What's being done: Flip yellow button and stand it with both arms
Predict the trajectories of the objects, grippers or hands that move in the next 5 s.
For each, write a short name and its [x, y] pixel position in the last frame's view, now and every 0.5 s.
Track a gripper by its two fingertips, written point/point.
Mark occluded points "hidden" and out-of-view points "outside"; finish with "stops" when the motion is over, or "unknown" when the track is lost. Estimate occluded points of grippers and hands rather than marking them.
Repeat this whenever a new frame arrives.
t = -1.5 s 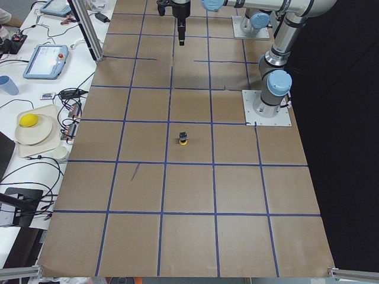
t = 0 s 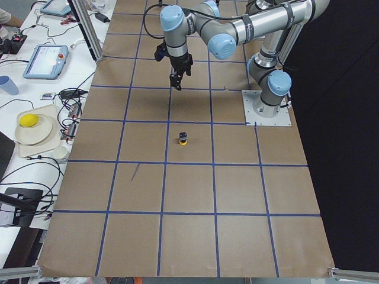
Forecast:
yellow push button with black body: [183, 138] [183, 138] [183, 138] [183, 138] [183, 138] [183, 138] [183, 136] [184, 122] [186, 82] [189, 42] [185, 11]
robot's left gripper: [180, 91]/[189, 77] [178, 117]/[191, 106] [173, 131]/[189, 126] [174, 137]/[191, 133] [176, 138]/[192, 135] [177, 139]/[190, 136] [180, 138]/[188, 137] [181, 126]/[188, 124] [187, 91]/[192, 86] [188, 48]/[191, 41] [185, 18]/[188, 11]

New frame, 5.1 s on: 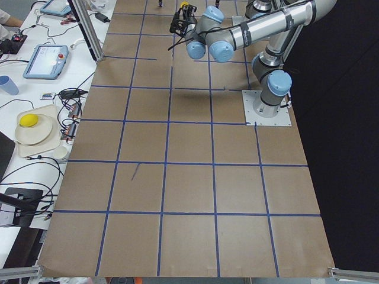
robot's left gripper: [185, 15]/[187, 7] [182, 4]/outside outside outside outside outside outside outside [180, 3]/outside [179, 6]/outside [177, 12]/outside

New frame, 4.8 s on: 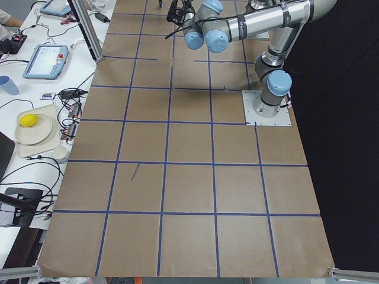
robot's left gripper: [179, 8]/outside [173, 17]/outside [169, 31]/[174, 13] [166, 47]/[172, 31] [164, 66]/[169, 49] [159, 71]/[163, 57] [159, 57]/[162, 45] [161, 55]/[163, 43] [169, 48]/[170, 36] stops
robot's right gripper: outside outside outside outside outside outside [190, 1]/[186, 0] [191, 2]/[186, 1] [194, 1]/outside outside outside

